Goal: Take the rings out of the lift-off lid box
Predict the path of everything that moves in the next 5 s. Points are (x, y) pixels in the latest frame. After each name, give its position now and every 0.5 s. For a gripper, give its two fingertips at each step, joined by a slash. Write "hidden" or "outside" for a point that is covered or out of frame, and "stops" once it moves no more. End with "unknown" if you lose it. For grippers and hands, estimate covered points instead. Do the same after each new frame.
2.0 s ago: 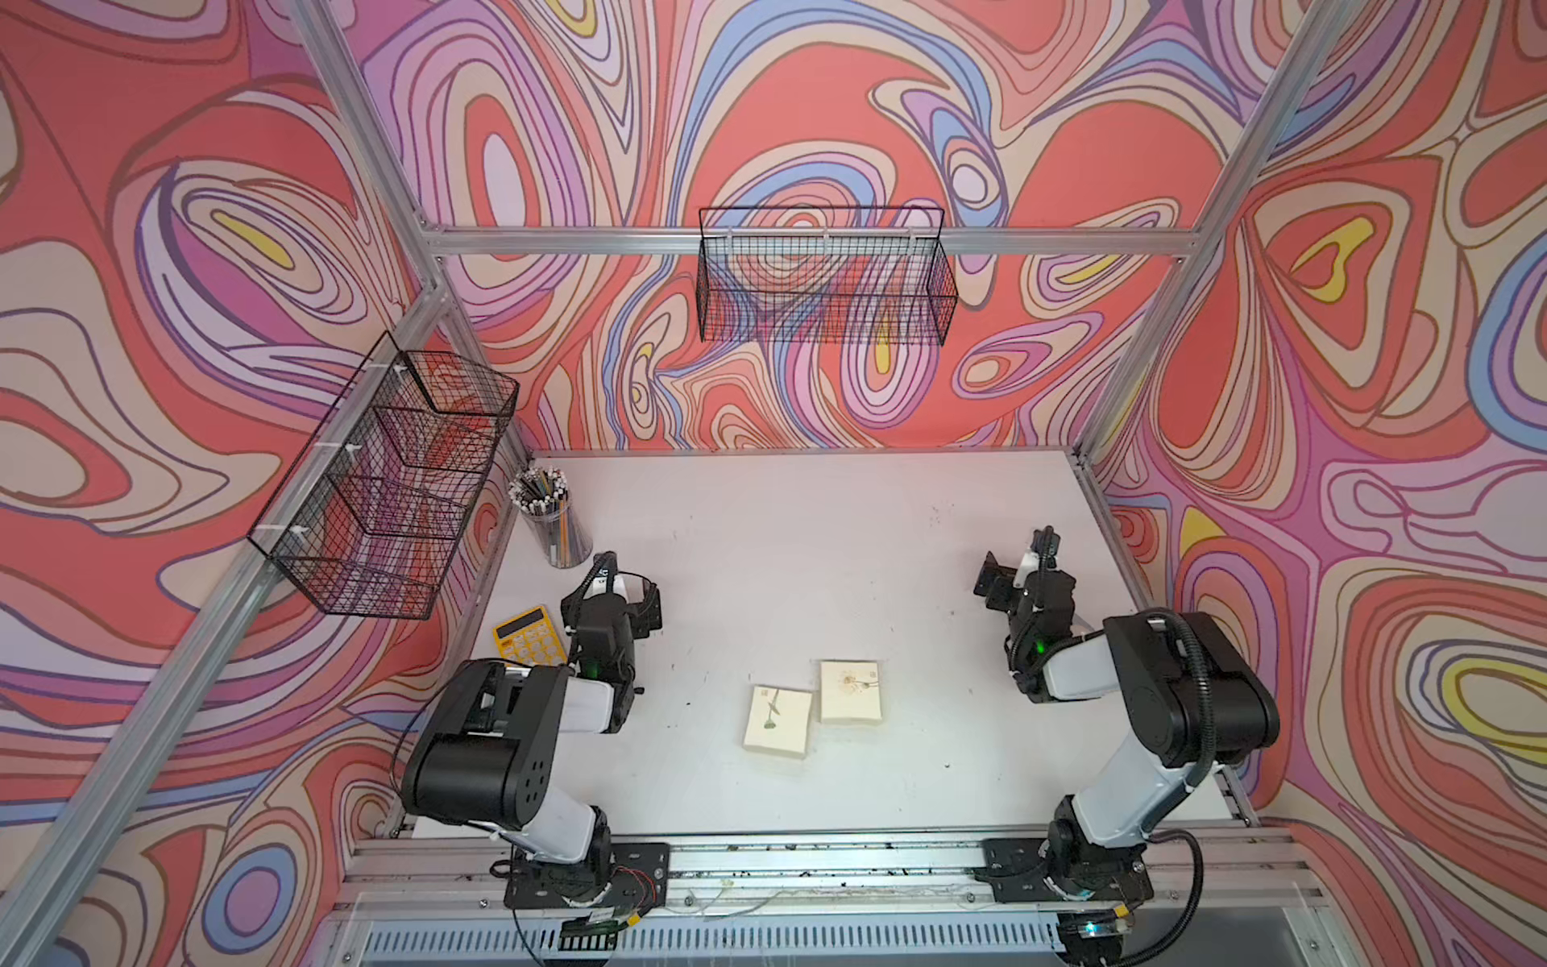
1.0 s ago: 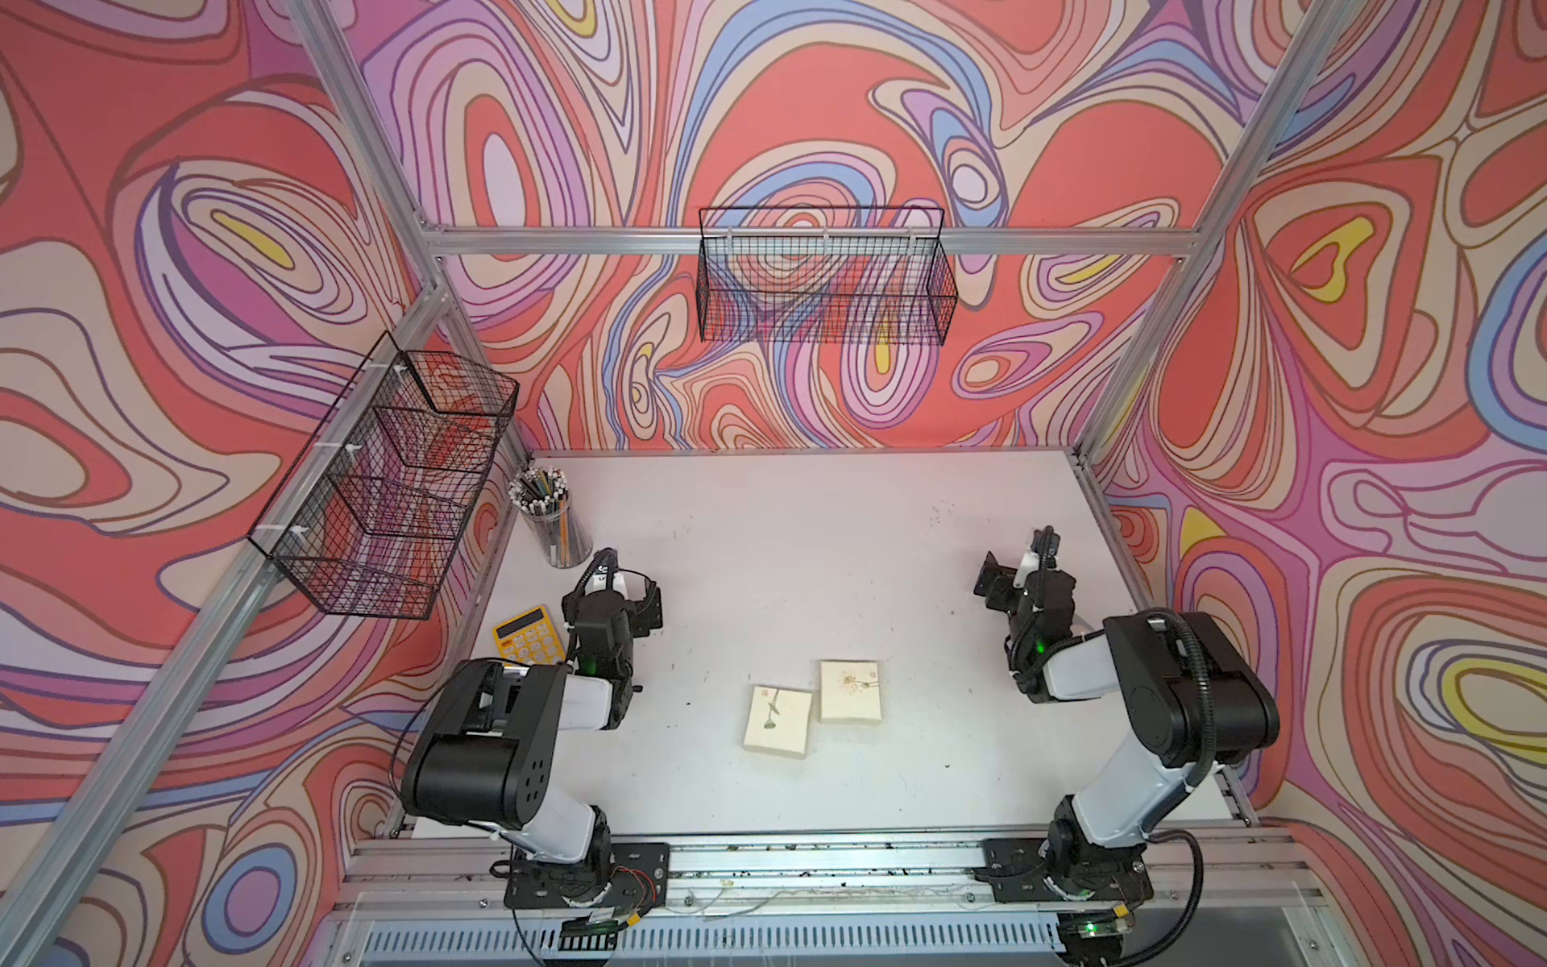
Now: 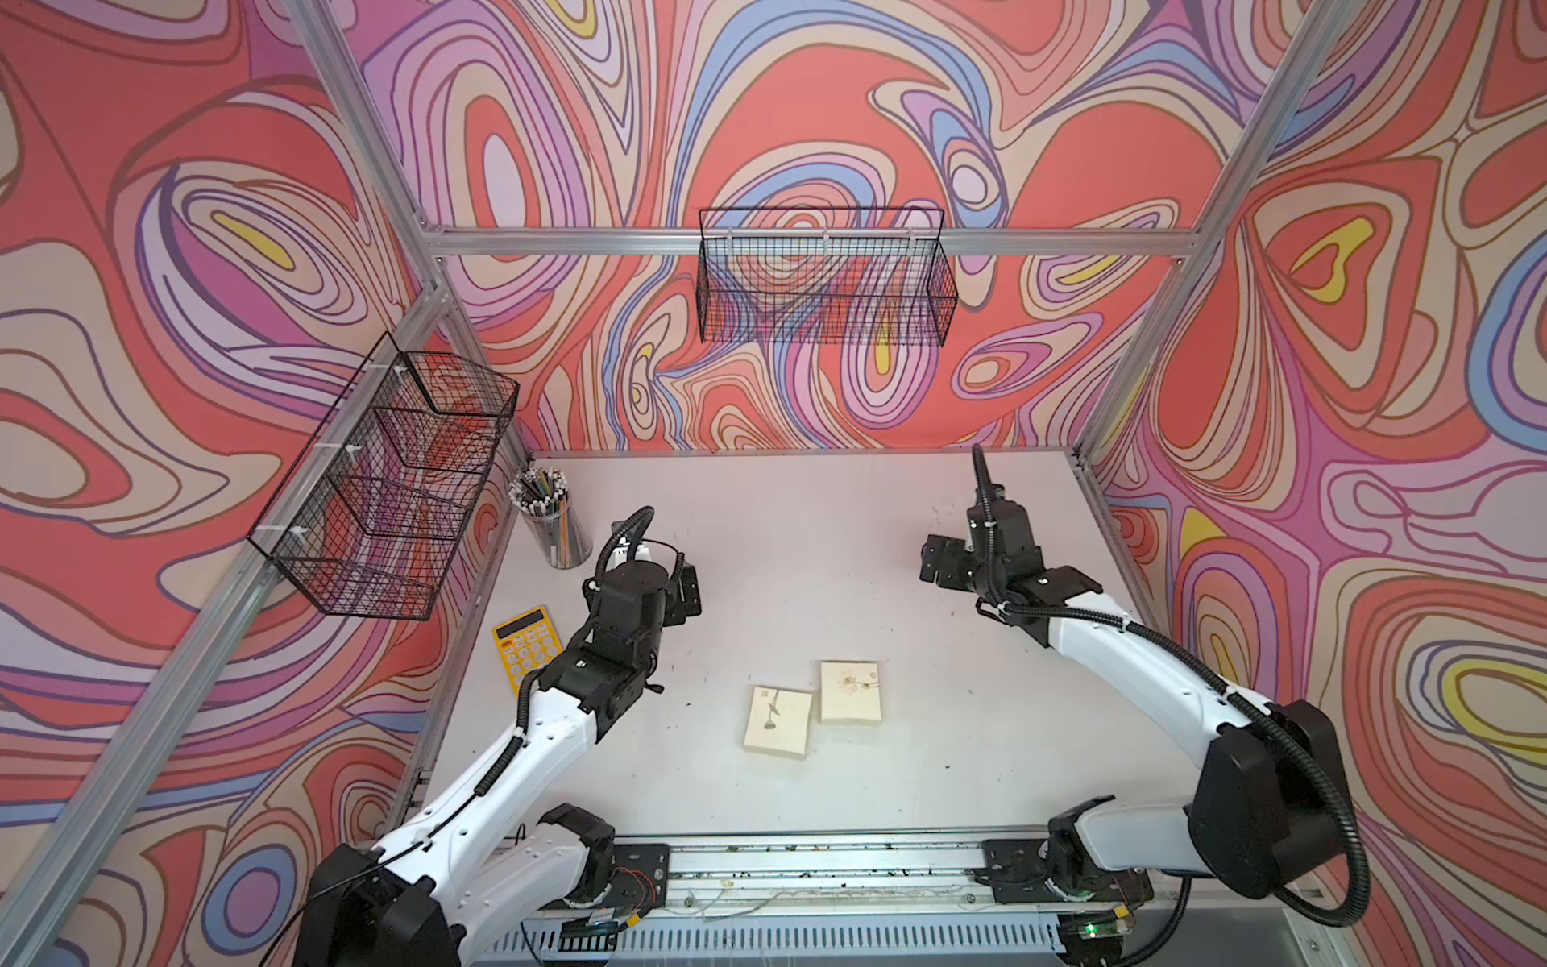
cream box lid: (848, 689) (848, 689) (848, 689) (848, 689) (848, 690) (852, 691) (849, 683) (842, 665) (837, 654) (832, 643) (828, 635)
robot's left gripper: (617, 572)/(683, 564) (625, 602)/(689, 594) (629, 603)/(693, 595) (630, 602)/(694, 594) (630, 604)/(694, 596) (630, 605)/(694, 598) (633, 607)/(696, 600) (672, 611)/(730, 606) (722, 618)/(775, 618) (744, 615)/(793, 614) (753, 619)/(798, 616)
robot's right gripper: (923, 551)/(978, 560) (845, 650)/(901, 652) (821, 681)/(878, 679) (821, 684)/(878, 683) (817, 685)/(875, 682) (822, 687)/(878, 683) (823, 683)/(876, 681) (815, 651)/(866, 657) (817, 632)/(863, 644) (816, 628)/(857, 643) (814, 620)/(852, 636)

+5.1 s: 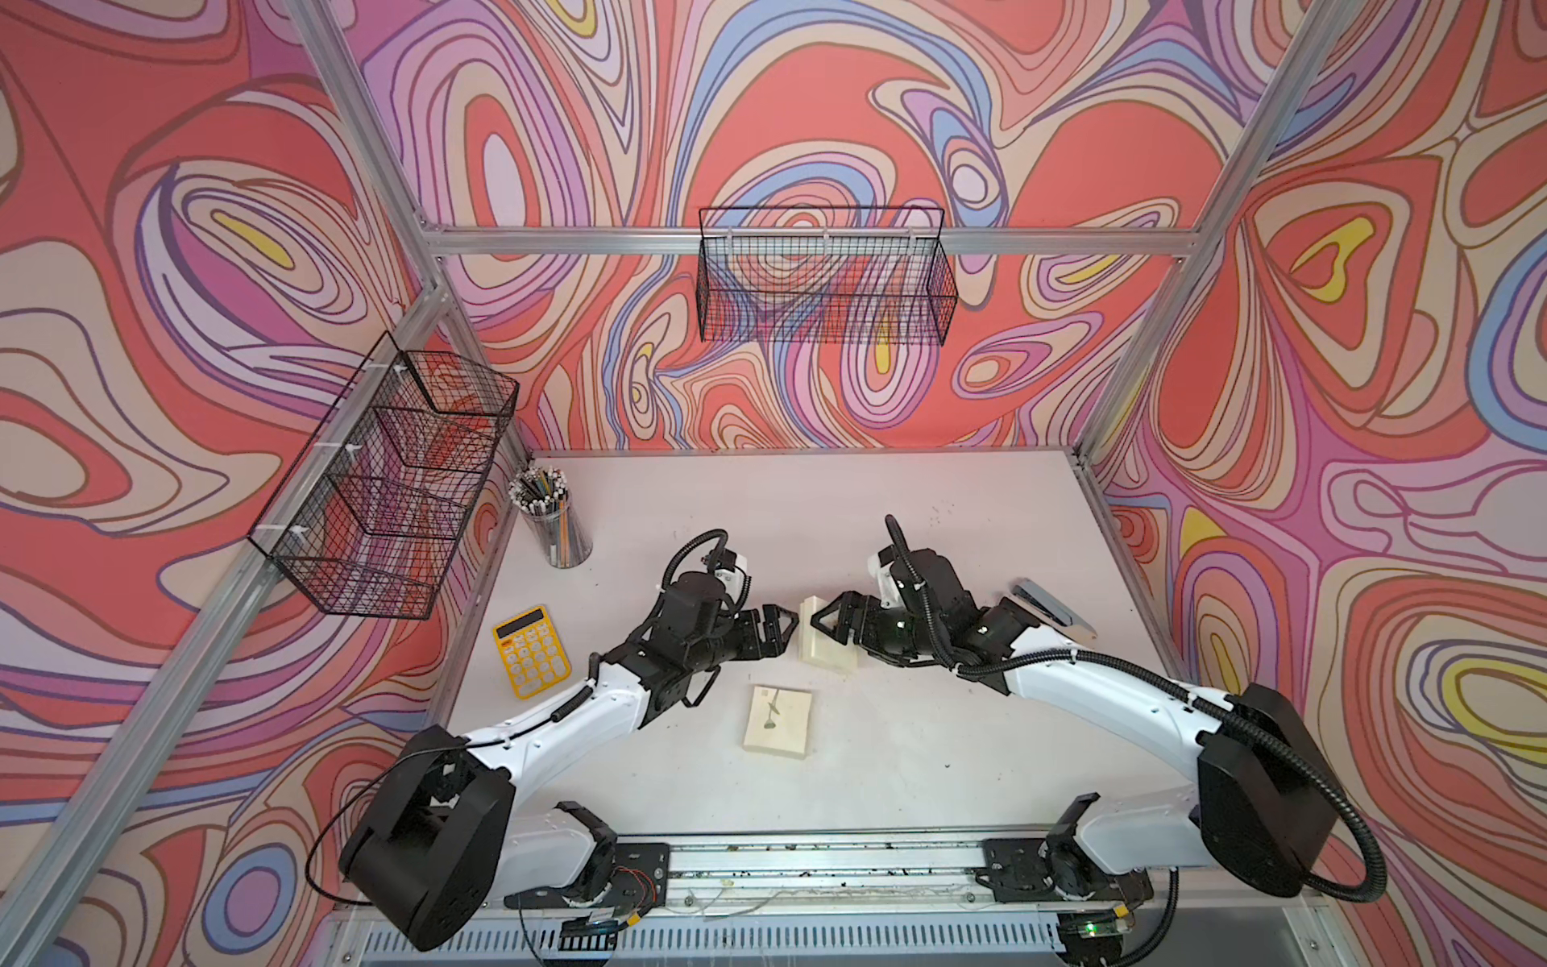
robot's left gripper: (756, 622)/(798, 619) (761, 621)/(801, 618) (764, 624)/(804, 620) (771, 629)/(810, 626) (768, 640)/(807, 636) (754, 640)/(800, 636) (761, 630)/(805, 626) (778, 634)/(813, 629) (784, 642)/(820, 638) stops

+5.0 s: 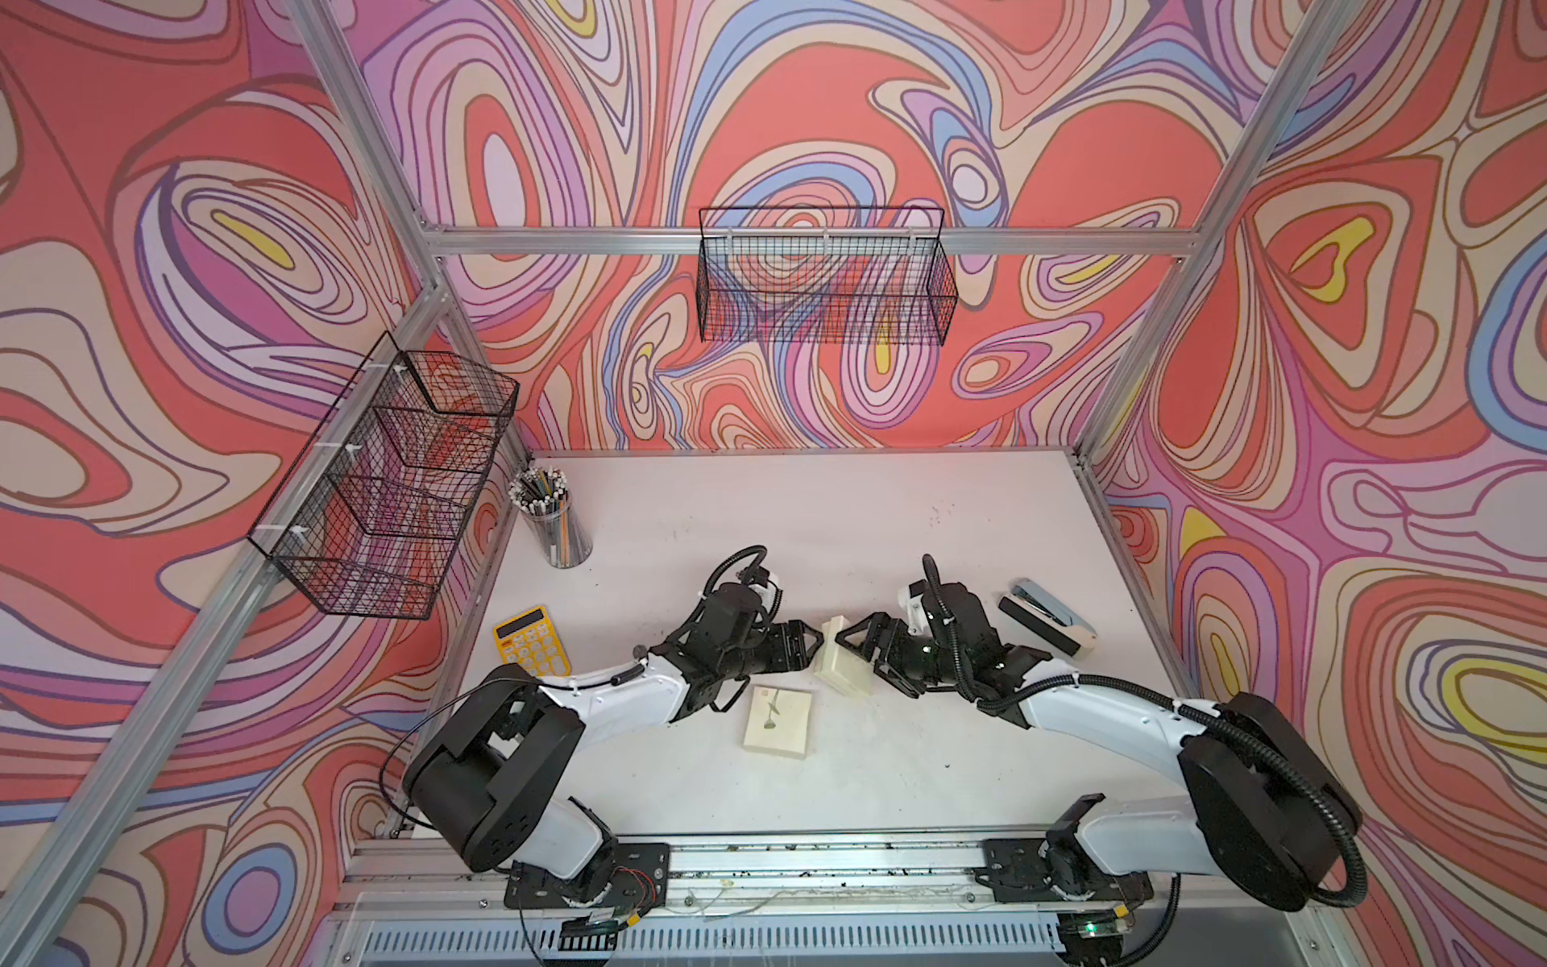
cream box lid: (844, 655) (846, 655) (848, 655) (853, 651) (856, 645) (856, 644) (863, 640) (882, 626) (924, 626) (938, 629) (938, 629)
robot's right gripper: (837, 637)/(866, 664) (839, 637)/(867, 664) (841, 637)/(870, 664) (846, 635)/(874, 661) (842, 626)/(870, 650) (845, 628)/(874, 651) (844, 627)/(873, 650) (872, 610)/(904, 635) (921, 605)/(969, 621) (920, 600)/(974, 613) (889, 609)/(924, 614)

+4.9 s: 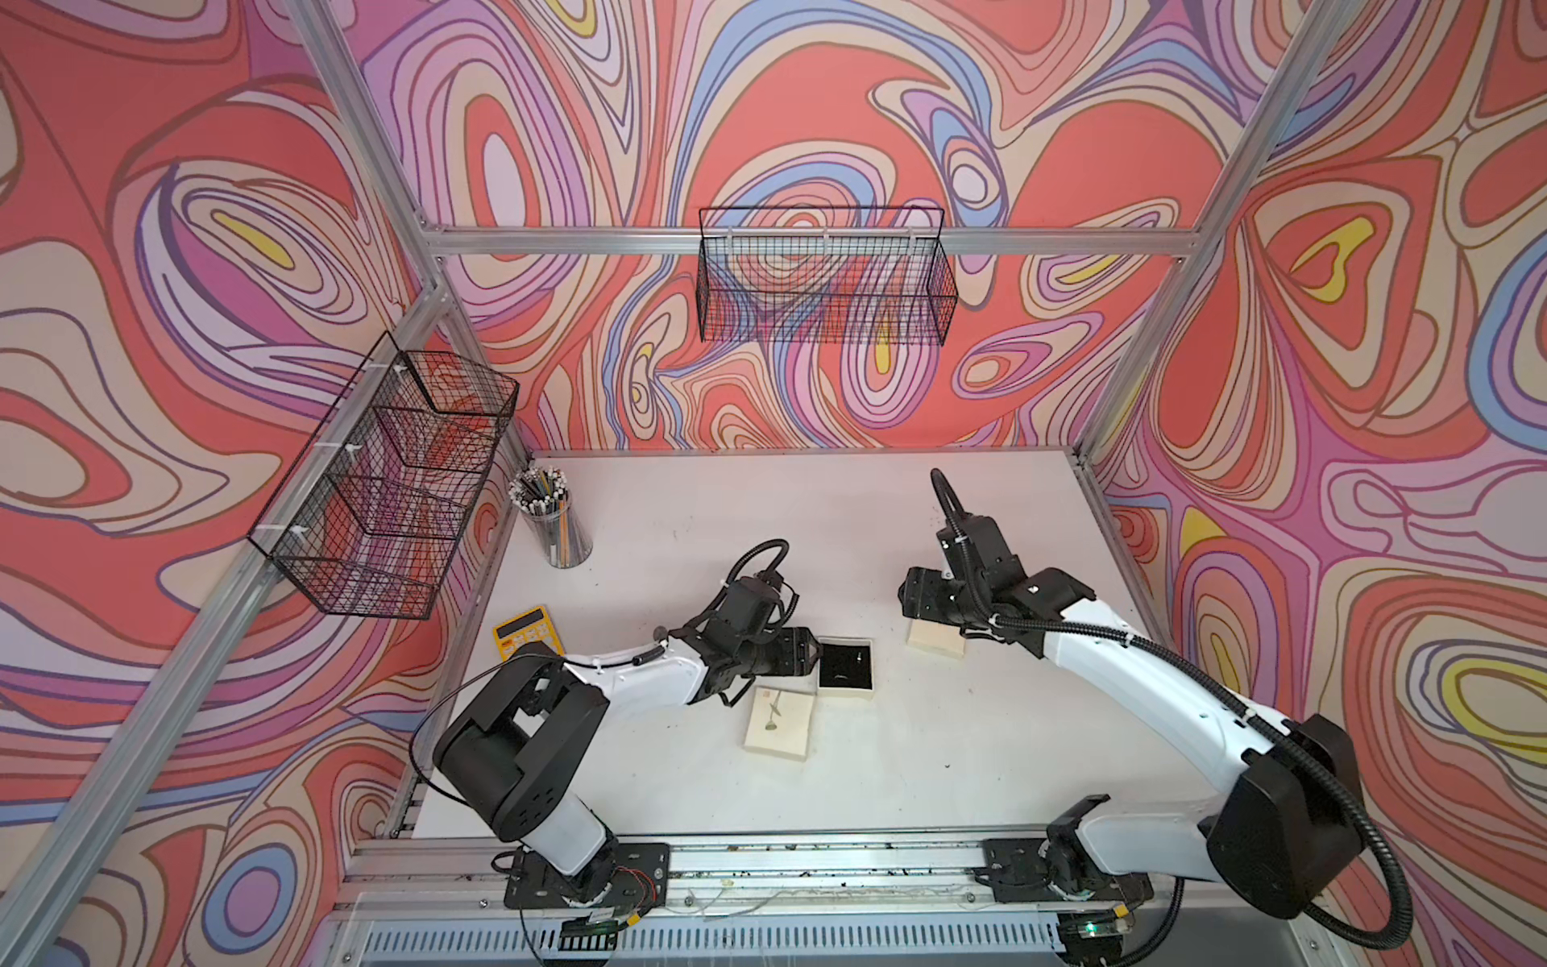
robot's left gripper: (790, 652)/(823, 652) (794, 654)/(823, 654) (802, 656)/(828, 657) (810, 654)/(832, 655) (811, 658)/(832, 658) (813, 658)/(834, 658) (813, 660)/(833, 660) (815, 665)/(835, 664) stops
robot's right gripper: (901, 593)/(943, 600) (860, 653)/(887, 654) (854, 658)/(872, 660) (849, 658)/(865, 660) (850, 656)/(862, 657) (855, 655)/(862, 656) (859, 659)/(860, 659) (859, 657)/(859, 657) stops

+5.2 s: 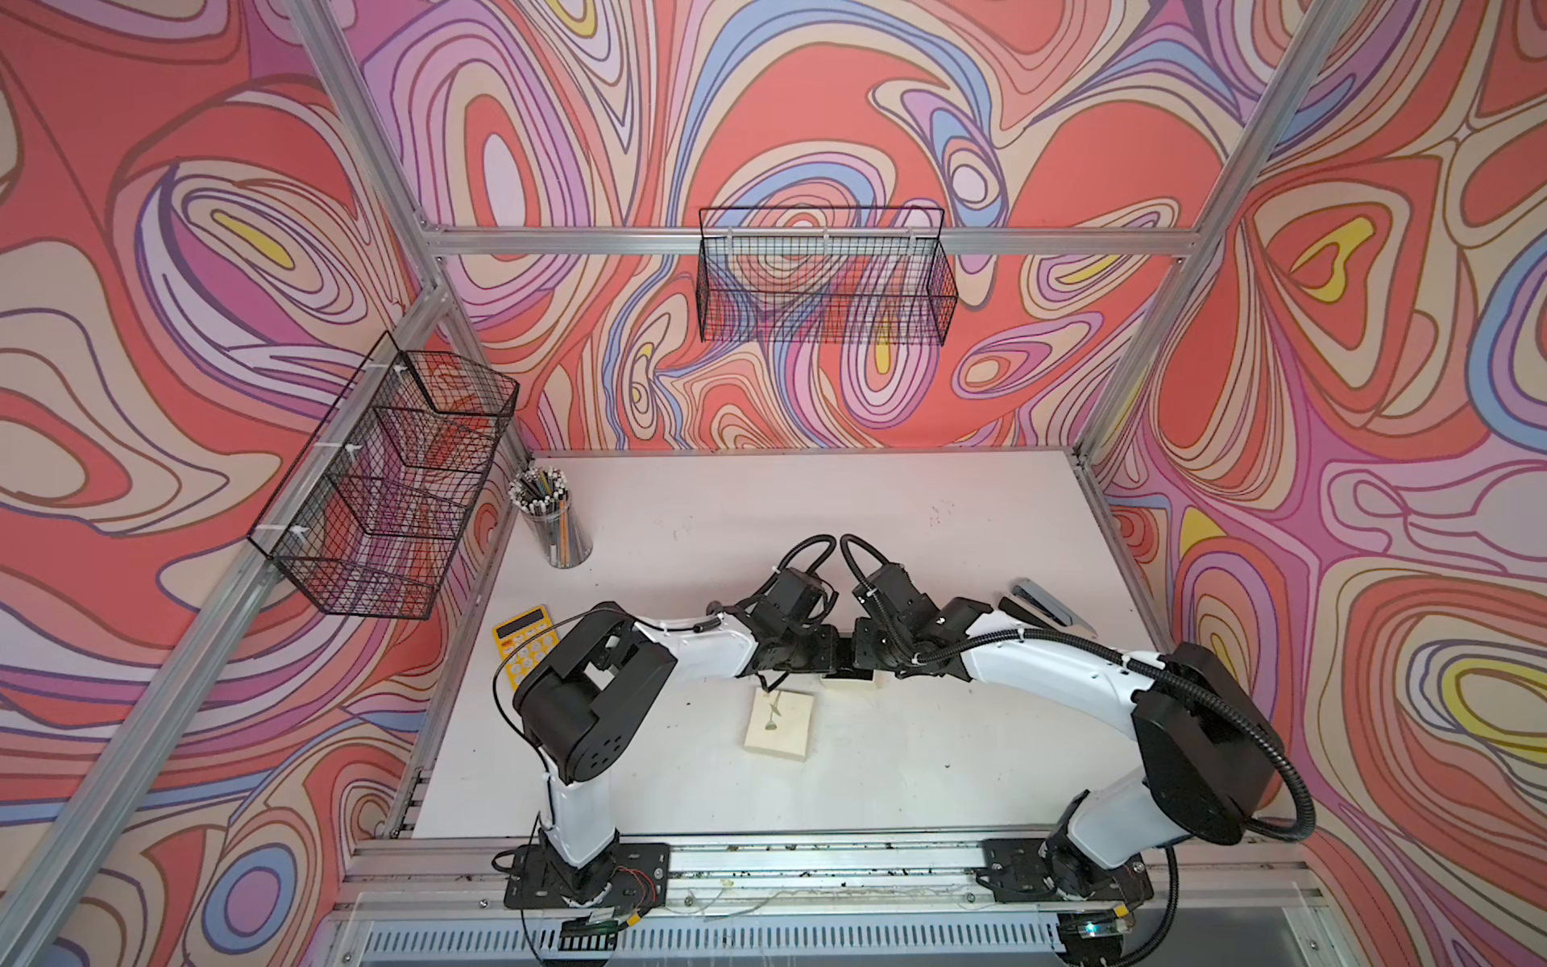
robot's left gripper: (826, 659)/(847, 659) (819, 661)/(847, 661) (822, 664)/(854, 664) (836, 655)/(857, 655) (849, 654)/(853, 654) (853, 655)/(856, 655) (854, 655)/(855, 655) (832, 661)/(853, 663) (807, 646)/(853, 653) (796, 644)/(844, 651) (816, 618)/(860, 637)
robot's right gripper: (864, 648)/(864, 648) (867, 657)/(867, 657) (861, 657)/(861, 657) (870, 660)/(870, 660) (873, 650)/(873, 650) (881, 646)/(881, 646) (886, 636)/(886, 636) (886, 614)/(886, 614) (885, 598)/(885, 598) (874, 593)/(901, 600) (905, 615)/(934, 628)

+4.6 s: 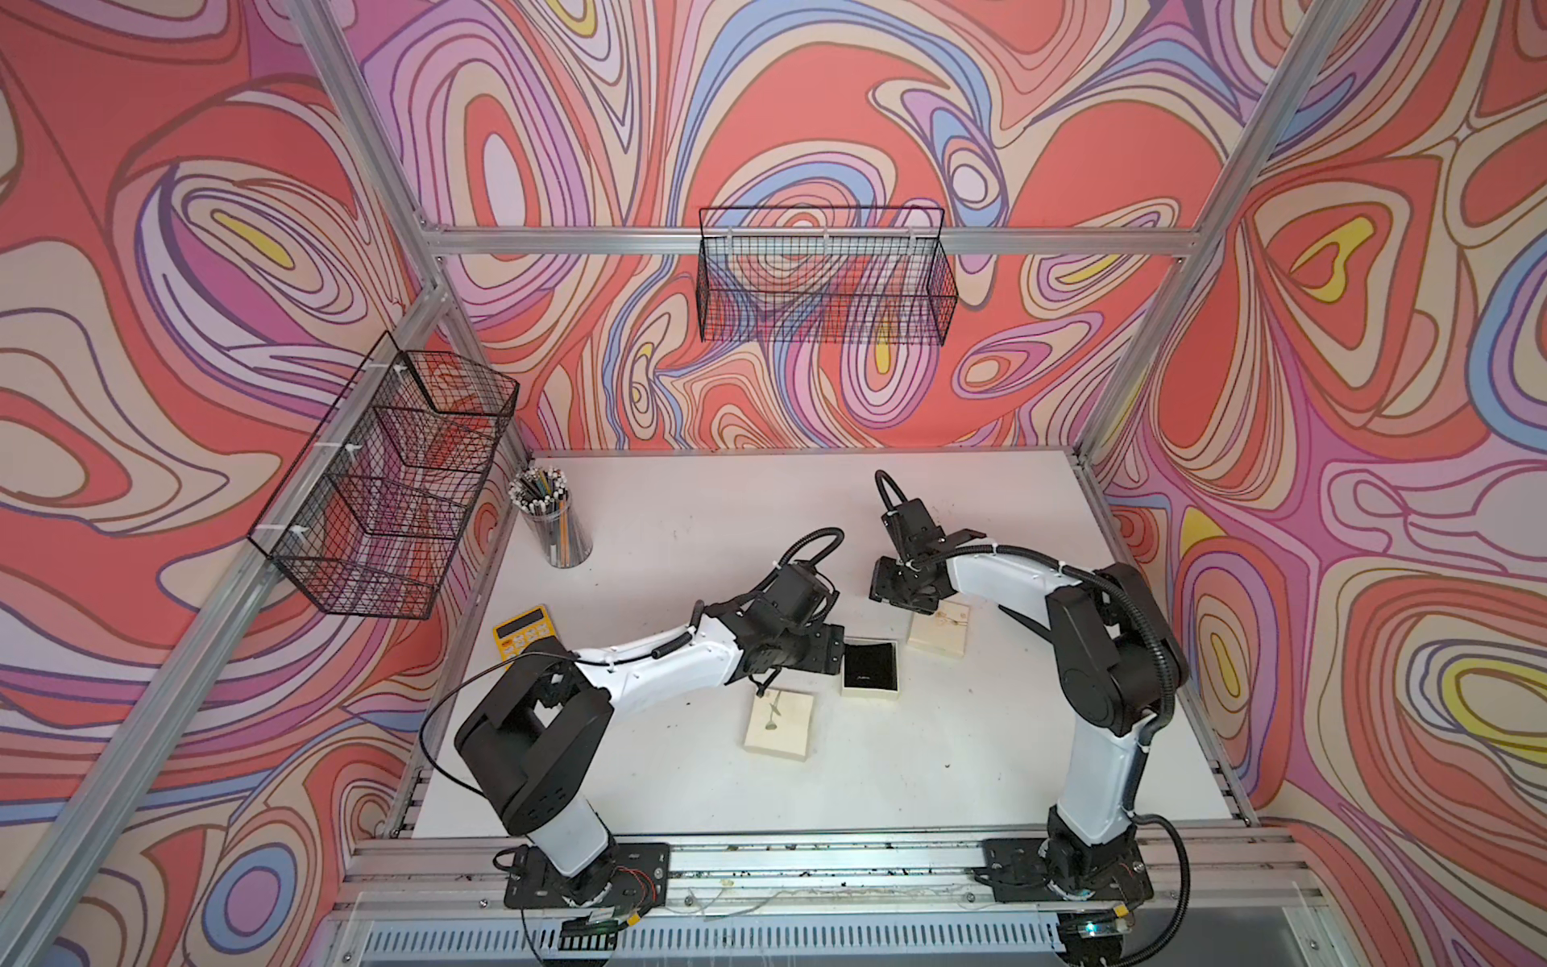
robot's left gripper: (794, 643)/(843, 650) (822, 616)/(863, 637) (837, 617)/(867, 642) (852, 620)/(873, 640) (856, 626)/(872, 642) (858, 631)/(863, 636) (843, 630)/(845, 632) (810, 642)/(824, 645) (817, 645)/(840, 648) stops
robot's right gripper: (874, 591)/(904, 600) (910, 632)/(939, 645) (919, 654)/(948, 668) (920, 654)/(949, 667) (923, 656)/(952, 669) (926, 658)/(954, 670) (914, 644)/(933, 654) (878, 644)/(891, 650) (864, 642)/(875, 647) stops

